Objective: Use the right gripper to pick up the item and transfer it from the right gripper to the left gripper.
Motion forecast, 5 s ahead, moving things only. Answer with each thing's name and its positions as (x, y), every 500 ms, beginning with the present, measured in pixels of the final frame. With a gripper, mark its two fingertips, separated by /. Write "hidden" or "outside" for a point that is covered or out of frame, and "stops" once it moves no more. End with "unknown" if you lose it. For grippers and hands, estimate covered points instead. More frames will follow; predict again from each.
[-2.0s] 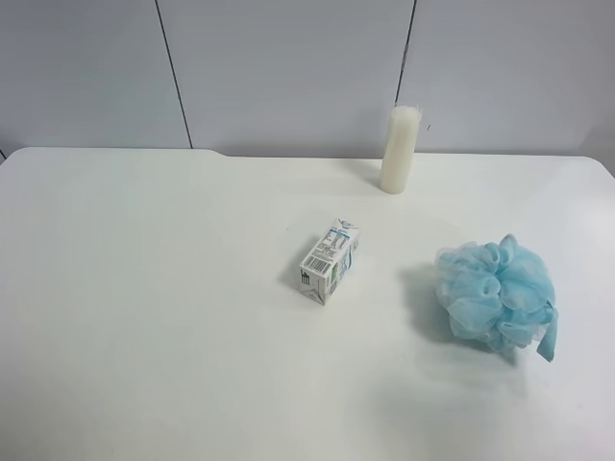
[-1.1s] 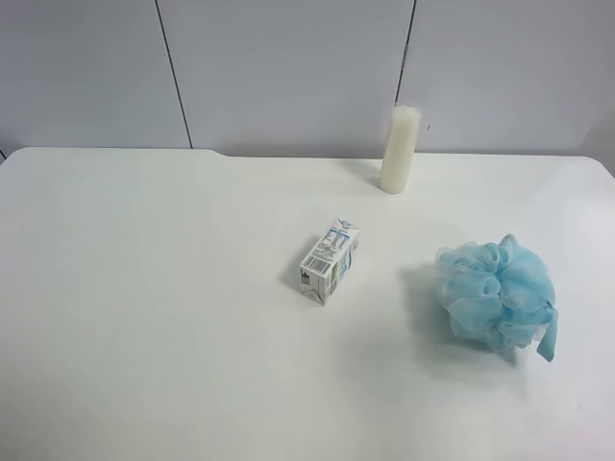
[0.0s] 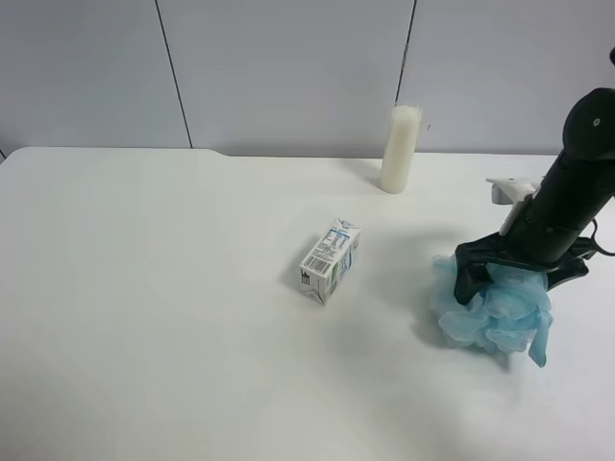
blue mesh bath sponge: (493, 303) (498, 295) (460, 197) (356, 180) (252, 192) (230, 184) (229, 176) (233, 175) stops
left gripper: outside outside outside outside (123, 189)/(171, 281) (173, 193)/(214, 262) (204, 206)/(228, 245) (208, 217)/(220, 238) stops
right gripper: (462, 303)/(544, 291) (483, 285)/(503, 280) (448, 180)/(461, 185) (353, 158)/(366, 164) (253, 169)/(268, 176) (221, 163)/(236, 170) (200, 141)/(223, 161) (200, 131)/(231, 163) (302, 184)/(327, 213) (526, 184)/(546, 224) outside

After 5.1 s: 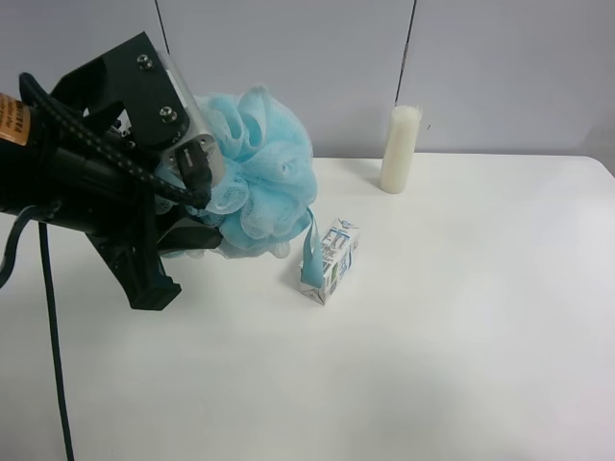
blue mesh bath sponge: (236, 174) (236, 174) (204, 173) (136, 174) (103, 197) (174, 217) (192, 210) stops
left gripper: (210, 217)/(223, 238) (210, 217)/(223, 238) (186, 210)/(197, 231) (134, 198)/(143, 217) (110, 208)/(118, 226) (135, 206)/(149, 244) outside outside outside outside outside

